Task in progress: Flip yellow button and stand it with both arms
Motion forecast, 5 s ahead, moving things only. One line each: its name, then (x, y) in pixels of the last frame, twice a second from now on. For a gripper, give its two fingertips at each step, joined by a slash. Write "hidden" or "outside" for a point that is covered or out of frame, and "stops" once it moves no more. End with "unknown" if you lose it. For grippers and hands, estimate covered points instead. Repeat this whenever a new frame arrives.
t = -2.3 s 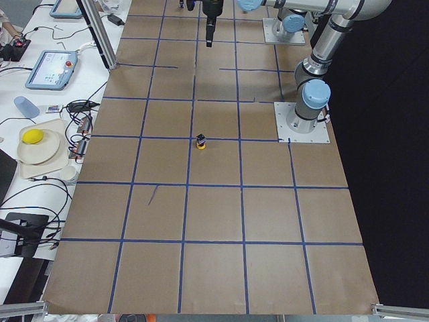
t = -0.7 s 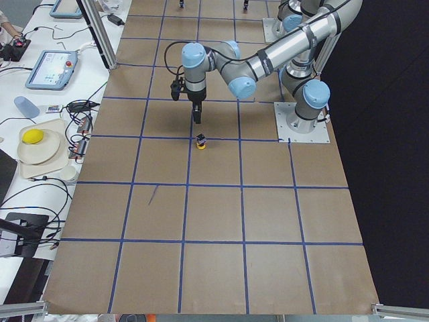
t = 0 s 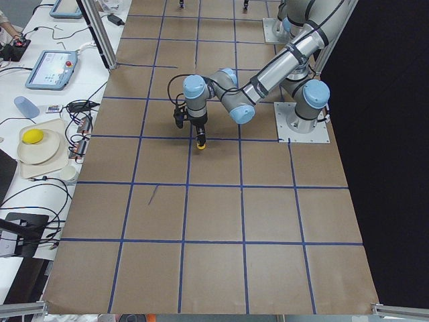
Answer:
yellow and black push button: (201, 142) (200, 142) (200, 136) (200, 121) (201, 79) (202, 37) (202, 17) hidden hidden hidden hidden
robot's left gripper: (203, 143)/(200, 128) (204, 144)/(200, 131) (202, 140)/(200, 135) (202, 124)/(200, 118) (204, 89)/(201, 83) (205, 46)/(201, 41) (206, 19)/(201, 15) outside outside stops

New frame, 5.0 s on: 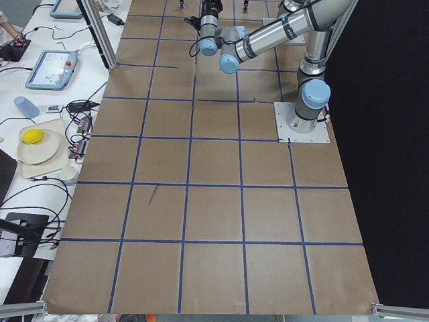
robot's left gripper: outside outside outside outside (198, 11)/outside (199, 38)/(194, 21) (202, 53)/(202, 39) (202, 54)/(202, 41) (200, 50)/(201, 37) stops

